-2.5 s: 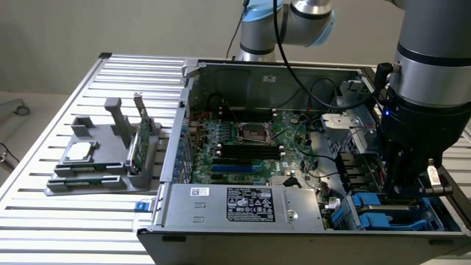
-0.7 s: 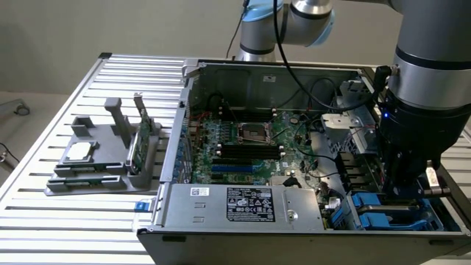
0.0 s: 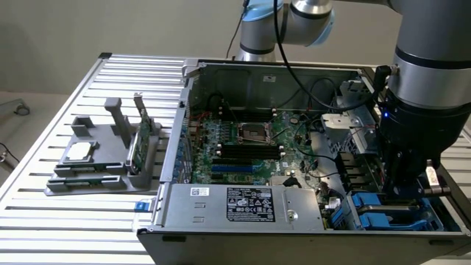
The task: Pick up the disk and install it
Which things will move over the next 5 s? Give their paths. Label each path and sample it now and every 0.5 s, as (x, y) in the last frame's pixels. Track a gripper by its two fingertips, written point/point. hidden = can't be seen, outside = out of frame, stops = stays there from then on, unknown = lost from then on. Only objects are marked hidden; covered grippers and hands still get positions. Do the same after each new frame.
gripper: (393, 199)/(391, 195) (393, 199)/(391, 195) (394, 202)/(390, 194) (395, 206)/(387, 191) (397, 204)/(389, 189) (401, 201)/(392, 186) (405, 198)/(395, 182) (406, 196)/(396, 181) (406, 196)/(396, 180) (403, 192)/(399, 185) (393, 191)/(393, 191)

